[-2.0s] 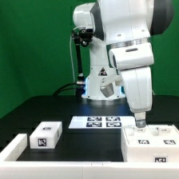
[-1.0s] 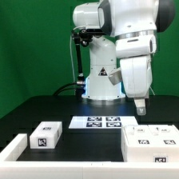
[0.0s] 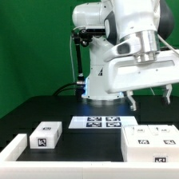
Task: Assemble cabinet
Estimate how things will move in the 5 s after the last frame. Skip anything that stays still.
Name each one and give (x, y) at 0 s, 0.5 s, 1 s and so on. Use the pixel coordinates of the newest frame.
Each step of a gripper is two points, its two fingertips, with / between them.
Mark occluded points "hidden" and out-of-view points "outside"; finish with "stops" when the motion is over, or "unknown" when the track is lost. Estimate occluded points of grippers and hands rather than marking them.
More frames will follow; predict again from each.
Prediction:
gripper: (138, 110)/(163, 105) (136, 112)/(163, 107) (140, 116)/(167, 112) (135, 120)/(162, 117) (132, 130)/(158, 126) (137, 131)/(164, 129) (135, 133)/(161, 130) (132, 140)/(159, 138) (138, 140)/(157, 138) (142, 140)/(150, 139) (142, 140)/(150, 139)

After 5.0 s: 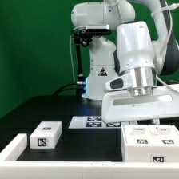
white cabinet with two doors: (153, 146) (156, 126) (155, 125) (154, 121) (153, 117) (152, 112) (152, 111) (153, 116) (154, 119) (153, 125) (154, 129)
gripper: (142, 140)/(150, 139) (145, 110)/(154, 109) (146, 108)/(155, 107) (145, 93)/(154, 92) (144, 85)/(154, 85) (145, 85)/(155, 85) (146, 75)/(156, 75) (147, 75)/(157, 75) (150, 78)/(160, 78) (149, 86)/(159, 86) (149, 89)/(159, 89)

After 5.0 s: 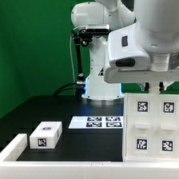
white cabinet with two doors: (154, 129) (150, 132) stops
gripper: (149, 89)/(159, 89) (141, 90)/(167, 89) (138, 89)/(170, 88) (120, 74)/(149, 70) (111, 73)/(139, 69) (89, 88)/(117, 82) (74, 91)/(101, 85) (53, 106)/(80, 101) (46, 111)/(73, 106) (24, 117)/(52, 114) (26, 120)/(52, 118)

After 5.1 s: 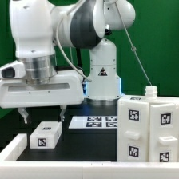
white rectangular cabinet top: (46, 135) (46, 135) (47, 135) (47, 135) (53, 127) (62, 115) (70, 102) (94, 86) (109, 79) (129, 72) (146, 76)
gripper: (29, 121)/(55, 120) (32, 130)/(58, 129) (34, 135)/(60, 134) (36, 135)/(58, 134) (36, 134)/(58, 133) (53, 104)/(76, 103) (55, 104)/(79, 102) (86, 82)/(112, 82) (92, 80)/(119, 80) (118, 67)/(147, 67) (132, 72)/(162, 72)

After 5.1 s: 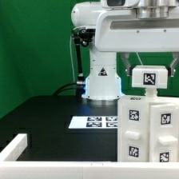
white rectangular cabinet top: (150, 77) (152, 80) (154, 81) (154, 80) (155, 81) (152, 82) (150, 86) (150, 88) (149, 87) (149, 87) (152, 88)
gripper: (134, 74)/(164, 74) (139, 80)/(169, 80) (138, 79)/(167, 79) (140, 79)/(170, 79) (140, 80)/(170, 80) (137, 79)/(167, 79) (136, 86)/(165, 87) (136, 87)/(165, 87) (134, 87)/(168, 87) (135, 89)/(169, 88) (138, 90)/(166, 89)

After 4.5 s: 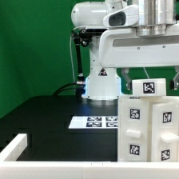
white cabinet with two doors: (150, 131) (150, 131) (150, 131) (150, 131) (151, 131) (152, 131) (153, 132) (152, 132) (153, 132) stops
white rectangular cabinet top: (149, 87) (152, 88) (150, 88) (149, 88) (151, 88) (153, 88) (154, 88) (153, 89) (153, 89) (153, 89) (154, 88)
gripper: (135, 89)/(169, 88) (138, 90)/(166, 89) (138, 90)/(166, 89) (137, 90)/(164, 90) (142, 89)/(162, 91) (148, 88)/(153, 93) (156, 88)/(150, 92) (157, 87)/(152, 93) (157, 79)/(158, 84) (153, 72)/(172, 74) (147, 71)/(177, 70)

